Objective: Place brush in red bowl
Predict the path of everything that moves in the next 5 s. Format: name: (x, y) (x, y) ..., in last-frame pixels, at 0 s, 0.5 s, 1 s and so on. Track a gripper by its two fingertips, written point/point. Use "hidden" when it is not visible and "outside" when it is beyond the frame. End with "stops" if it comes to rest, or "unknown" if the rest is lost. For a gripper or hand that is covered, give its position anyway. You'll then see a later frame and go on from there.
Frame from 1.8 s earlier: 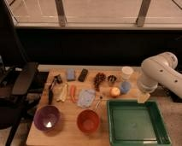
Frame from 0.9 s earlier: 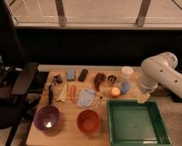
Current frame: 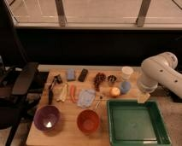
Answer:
robot's right gripper: (139, 103)/(135, 86) (139, 103)/(135, 86) (134, 104)/(126, 88) (114, 101)/(104, 86) (110, 101)/(99, 86) (104, 95)/(93, 82) (89, 87)/(77, 76) (85, 87)/(74, 76) (83, 86)/(71, 77) (73, 85)/(60, 78) (61, 86)/(47, 79)

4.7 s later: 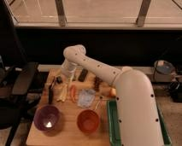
black-handled dish brush: (53, 88) (53, 88) (53, 88) (53, 88) (53, 88) (53, 88) (54, 86) (55, 83) (55, 81) (61, 84) (67, 94)
robot's right gripper: (69, 86)/(56, 78) (59, 86)/(46, 80) (58, 87)/(45, 81) (57, 88)/(43, 83) (58, 90)/(45, 85) (58, 92)/(45, 87) (54, 91)/(49, 89) (54, 89)/(53, 89) (54, 80)/(53, 80) (60, 80)/(59, 79) (66, 90)/(65, 89)

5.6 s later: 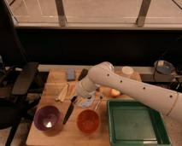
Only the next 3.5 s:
black-handled dish brush: (73, 103) (75, 106) (78, 114) (80, 122) (78, 126) (79, 127) (80, 126) (75, 130)
robot's right gripper: (73, 101)/(72, 100) (73, 101)/(72, 100) (78, 111)/(77, 110) (80, 119)/(79, 118) (78, 124)/(77, 123) (79, 127)/(76, 123) (86, 131)/(74, 116) (89, 132)/(73, 114)

